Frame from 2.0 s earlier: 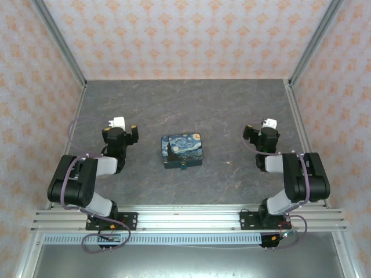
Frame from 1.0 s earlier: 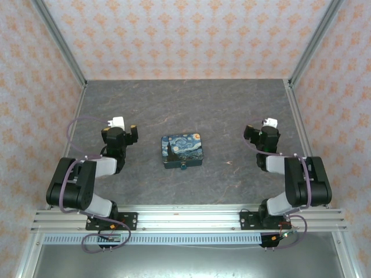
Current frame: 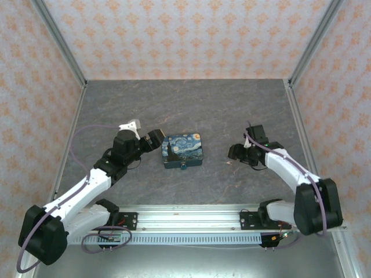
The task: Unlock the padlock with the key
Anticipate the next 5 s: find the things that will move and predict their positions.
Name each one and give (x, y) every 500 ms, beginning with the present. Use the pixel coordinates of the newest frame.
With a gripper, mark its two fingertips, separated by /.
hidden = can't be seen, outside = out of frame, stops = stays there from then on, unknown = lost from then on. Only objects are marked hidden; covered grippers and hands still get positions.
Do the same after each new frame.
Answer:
small silver key: (228, 163) (228, 163) (227, 163) (224, 156) (220, 148) (215, 139) (211, 130) (209, 126) (206, 127) (197, 126) (193, 128)
robot's left gripper: (147, 138)/(161, 132) (150, 139)/(163, 133) (150, 139)/(162, 133) (148, 139)/(161, 134) (150, 138)/(161, 132) (181, 125)/(189, 120) (204, 125)/(211, 123) (205, 125)/(209, 123) (206, 124)/(206, 124) (193, 121)/(193, 121) (190, 124)/(191, 124)
robot's right gripper: (231, 154)/(243, 158) (228, 160)/(236, 162) (227, 161)/(232, 163) (228, 163)/(229, 163) (223, 156)/(223, 156) (220, 128)/(220, 128) (212, 127)/(212, 127) (212, 127)/(212, 127) (211, 128)/(212, 128) (214, 123)/(218, 124) (196, 130)/(197, 129)

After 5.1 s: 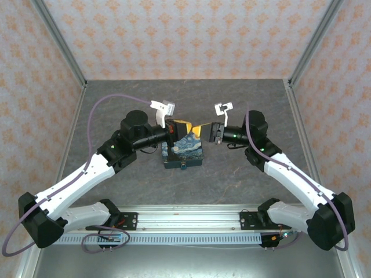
Starry Night tin box: (182, 151) (182, 151) (182, 151) (182, 150) (183, 150) (183, 150) (182, 141) (180, 137) (181, 136) stops
small blue padlock: (184, 167) (184, 167) (184, 167) (184, 167) (184, 166) (184, 166) (185, 155) (185, 151) hidden hidden hidden
small silver key: (192, 128) (192, 129) (194, 128) (204, 128) (217, 129) (231, 130) (226, 133) (211, 135) (196, 131) (193, 131) (190, 134)
robot's left gripper: (191, 124)/(191, 125) (191, 124)/(191, 125) (187, 124)/(191, 126) (174, 129)/(185, 131) (190, 146)/(200, 148) (187, 139)/(197, 141) (183, 127)/(193, 129) (177, 120)/(187, 122) (179, 155)/(189, 157) (177, 153)/(188, 153) (173, 149)/(184, 149)
robot's right gripper: (194, 130)/(195, 129) (192, 130)/(193, 130) (195, 131)/(195, 131) (217, 130)/(217, 130) (234, 133)/(234, 133) (235, 134)/(235, 134) (232, 136)/(232, 136) (214, 137)/(214, 137) (197, 134)/(197, 134) (194, 133)/(194, 133) (193, 135)/(193, 135)

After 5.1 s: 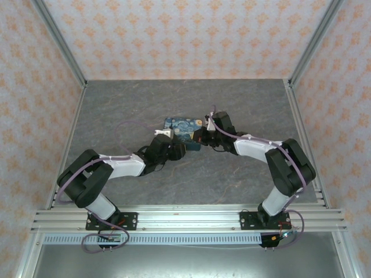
Starry Night tin box: (183, 134) (186, 135) (186, 135) (187, 135) (188, 135) (189, 135) (191, 133) stops
small silver key: (190, 135) (190, 138) (190, 138) (191, 137) (194, 134) (199, 137) (206, 148) (203, 153) (198, 153) (197, 150) (198, 148)
robot's left gripper: (172, 148)/(183, 147) (171, 151)/(181, 151) (173, 150)/(183, 152) (177, 148)/(184, 150) (179, 148)/(183, 149) (183, 150)/(187, 150) (187, 148)/(190, 148) (191, 146)/(194, 145) (191, 147)/(194, 145) (194, 144)/(196, 142) (194, 144)/(196, 142)
robot's right gripper: (193, 137)/(193, 137) (193, 140)/(193, 140) (193, 140)/(193, 140) (193, 140)/(193, 140) (195, 140)/(195, 140) (202, 136)/(202, 136) (209, 149)/(209, 149) (205, 156)/(205, 156) (201, 156)/(201, 156) (201, 152)/(201, 152) (202, 149)/(202, 149)

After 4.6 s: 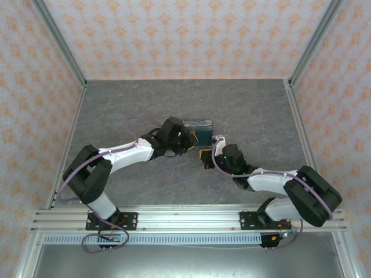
small silver key: (197, 149) (199, 148) (199, 147) (198, 147) (198, 147) (197, 146) (196, 145) (195, 144) (194, 143) stops
robot's right gripper: (201, 151)/(201, 151) (202, 150)/(202, 150) (202, 150)/(202, 150) (201, 150)/(201, 150) (201, 149)/(201, 149) (200, 148)/(200, 148) (199, 146)/(199, 146) (197, 146)/(197, 146) stops

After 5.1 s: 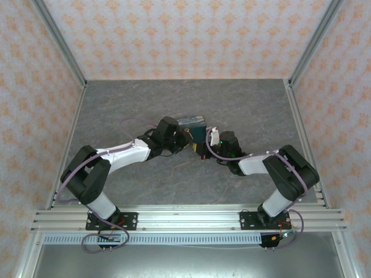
small blue padlock: (190, 140) (189, 140) (189, 140) (189, 140) (190, 142) (191, 146) (190, 149) (190, 149) stops
small silver key: (192, 143) (191, 143) (192, 143) (191, 143) (192, 144) (193, 148) (192, 151) (192, 151) (193, 152) (195, 152) (196, 151)
robot's left gripper: (190, 142)/(192, 140) (189, 142)/(191, 140) (189, 143)/(191, 141) (190, 143)/(192, 141) (190, 143)/(193, 141) (191, 148)/(194, 145) (185, 154)/(191, 149) (187, 151)/(191, 146) (189, 148)/(190, 146) stops
robot's right gripper: (194, 146)/(194, 146) (194, 146)/(194, 146) (195, 146)/(195, 146) (193, 145)/(193, 145) (194, 145)/(194, 145) (195, 150)/(195, 150) (194, 152)/(194, 152) (194, 153)/(194, 153) (195, 153)/(195, 153) (199, 151)/(206, 151) (199, 160)/(205, 151)

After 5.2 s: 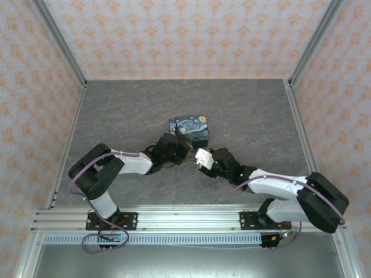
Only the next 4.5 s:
small blue padlock: (193, 149) (192, 149) hidden hidden hidden (191, 148) (189, 151) (188, 153) (184, 155) (184, 154)
small silver key: (196, 151) hidden hidden hidden hidden (193, 151) (191, 154) (190, 156) (182, 160) (182, 159)
robot's left gripper: (191, 149)/(191, 148) (191, 150)/(191, 149) (191, 149)/(191, 149) (190, 149)/(190, 148) (189, 148)/(189, 148) (186, 150)/(189, 146) (165, 146)/(171, 137) (160, 141)/(169, 131) (163, 141)/(172, 134) (162, 144)/(170, 137)
robot's right gripper: (201, 163)/(206, 153) (197, 160)/(201, 152) (195, 154)/(197, 152) (195, 152)/(195, 152) (195, 151)/(195, 151) (193, 151)/(193, 151) (191, 155)/(191, 155) (193, 155)/(195, 155) (192, 151)/(197, 152) (195, 138)/(200, 139)

